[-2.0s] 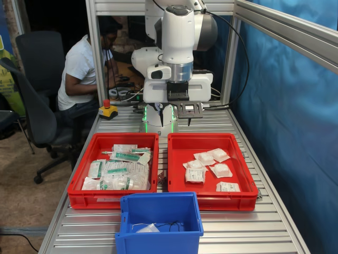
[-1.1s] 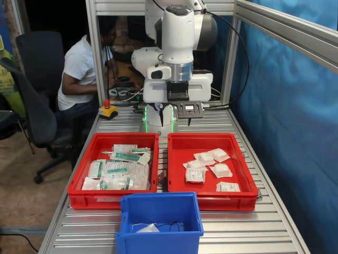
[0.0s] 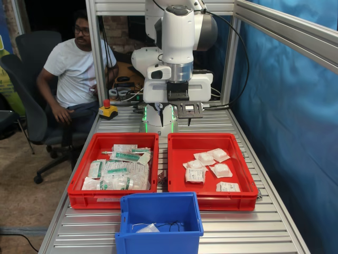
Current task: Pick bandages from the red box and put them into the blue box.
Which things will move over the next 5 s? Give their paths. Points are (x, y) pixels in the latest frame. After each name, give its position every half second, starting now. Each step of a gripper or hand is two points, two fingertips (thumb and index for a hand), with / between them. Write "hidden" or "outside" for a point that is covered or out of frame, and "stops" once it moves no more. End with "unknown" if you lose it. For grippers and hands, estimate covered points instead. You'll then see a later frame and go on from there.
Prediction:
hand on the left: (73, 111)/(71, 121) (75, 113)/(72, 120) (77, 113)/(75, 119) (79, 112)/(77, 118) (80, 112)/(79, 117) (82, 111)/(80, 117) (82, 111)/(80, 117) (93, 91)/(97, 94) (118, 80)/(124, 81) (119, 79)/(125, 81) outside
gripper: (163, 122)/(188, 121) (163, 122)/(188, 121) (163, 122)/(188, 121) (163, 122)/(188, 121) (164, 122)/(189, 122) (174, 122)/(200, 121) (195, 129)/(221, 127) (202, 142)/(227, 139) (207, 148)/(232, 144) (211, 155)/(234, 151) (212, 159)/(235, 154)

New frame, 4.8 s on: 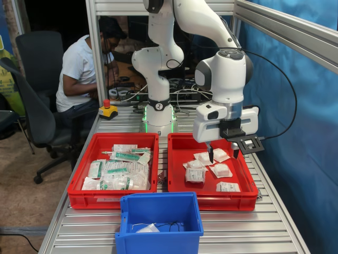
hand on the left: outside outside outside outside (90, 95)/(88, 101) (93, 92)/(92, 97) (92, 95)/(93, 99) (87, 104)/(90, 107) (83, 111)/(87, 113) stops
gripper: (212, 158)/(235, 154) (213, 159)/(236, 155) (212, 167)/(234, 163) (211, 175)/(234, 171) (213, 181)/(236, 178) (219, 186)/(241, 183) (222, 186)/(245, 182) (222, 186)/(245, 182) (221, 184)/(243, 181) (219, 184)/(240, 181) (215, 185)/(236, 181)

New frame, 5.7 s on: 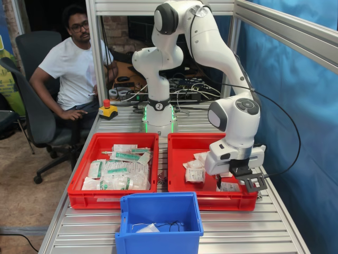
white bandage packet: (228, 188) (228, 187) (229, 187) (228, 186) (228, 186) (229, 186) (229, 185) (226, 178) (215, 153) (188, 144) (157, 152)
hand on the left: (83, 111)/(87, 113) (83, 111)/(87, 113) (83, 111)/(87, 113) (83, 111)/(87, 113) (83, 111)/(87, 113) (83, 111)/(87, 113) (85, 109)/(88, 111) (94, 95)/(94, 100) (86, 103)/(85, 108) (83, 106)/(82, 111) (83, 106)/(82, 111)
hand on the right: (95, 88)/(96, 94) (95, 88)/(96, 94) (95, 88)/(96, 94) (95, 88)/(96, 94) (95, 88)/(96, 94) (95, 88)/(96, 94) (95, 89)/(96, 94) (95, 91)/(97, 95) (94, 95)/(97, 97) stops
gripper: (219, 184)/(240, 181) (221, 188)/(241, 184) (219, 190)/(239, 186) (218, 191)/(238, 187) (219, 191)/(236, 188) (222, 190)/(232, 189) (226, 190)/(229, 189) (222, 182)/(225, 181) (218, 155)/(222, 155) (181, 145)/(186, 146) (153, 153)/(158, 154)

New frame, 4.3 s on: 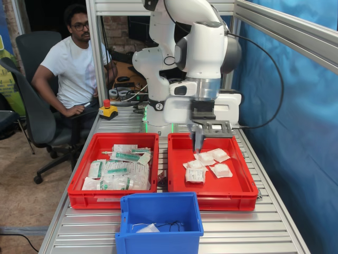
white bandage packet: (198, 141) (167, 149) (155, 166) (157, 178) (159, 180) (156, 199) (149, 230) stops
hand on the left: (83, 106)/(82, 111) (83, 106)/(82, 111) (83, 106)/(82, 111) (83, 106)/(82, 111) (83, 106)/(82, 111) (83, 106)/(82, 111) (83, 106)/(82, 110) (83, 104)/(82, 109) (65, 102)/(68, 106) (48, 103)/(53, 106) (55, 108)/(58, 113)
hand on the right: (94, 95)/(97, 97) (94, 95)/(96, 98) (93, 96)/(96, 98) (93, 96)/(96, 98) (93, 96)/(96, 98) (93, 94)/(95, 97) (93, 91)/(92, 96) (94, 94)/(95, 98) (83, 97)/(85, 102) (62, 101)/(65, 107) (47, 104)/(51, 109)
gripper: (194, 147)/(199, 147) (157, 148)/(162, 149) (151, 169)/(156, 170) (154, 179)/(159, 180) (156, 179)/(161, 180) (155, 178)/(163, 180) (150, 177)/(169, 182) (144, 176)/(174, 183) (147, 165)/(176, 171) (151, 141)/(179, 145) (160, 134)/(187, 136)

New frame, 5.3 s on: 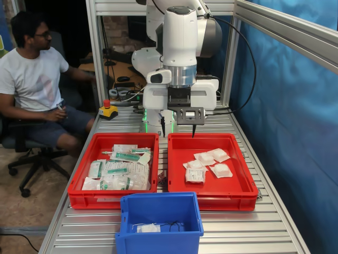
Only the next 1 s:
hand on the left: (63, 110)/(67, 115) (70, 110)/(73, 115) (77, 110)/(80, 115)
gripper: (164, 131)/(192, 132) (166, 120)/(192, 120) (164, 115)/(191, 115)

